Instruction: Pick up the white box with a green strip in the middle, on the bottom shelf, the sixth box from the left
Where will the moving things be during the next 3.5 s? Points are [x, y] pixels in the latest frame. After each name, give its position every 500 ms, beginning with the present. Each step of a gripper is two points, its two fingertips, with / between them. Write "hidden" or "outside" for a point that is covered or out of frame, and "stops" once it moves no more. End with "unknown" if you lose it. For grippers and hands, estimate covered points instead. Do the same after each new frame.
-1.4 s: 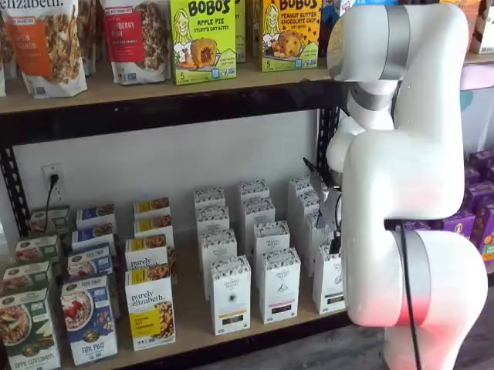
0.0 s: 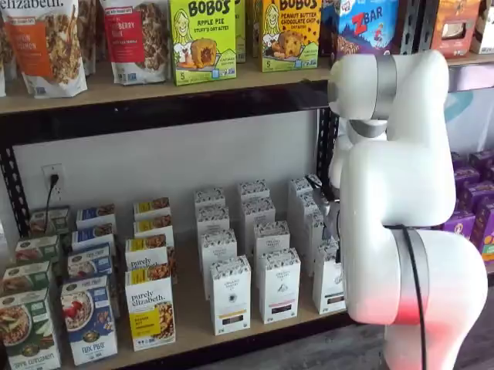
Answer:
robot gripper: [338, 263]/[368, 257] [340, 270]/[368, 265] [340, 274]/[367, 268] [338, 274]/[362, 269] [337, 274]/[358, 270] [337, 277]/[358, 273] [338, 280]/[360, 276] [341, 279]/[363, 275]

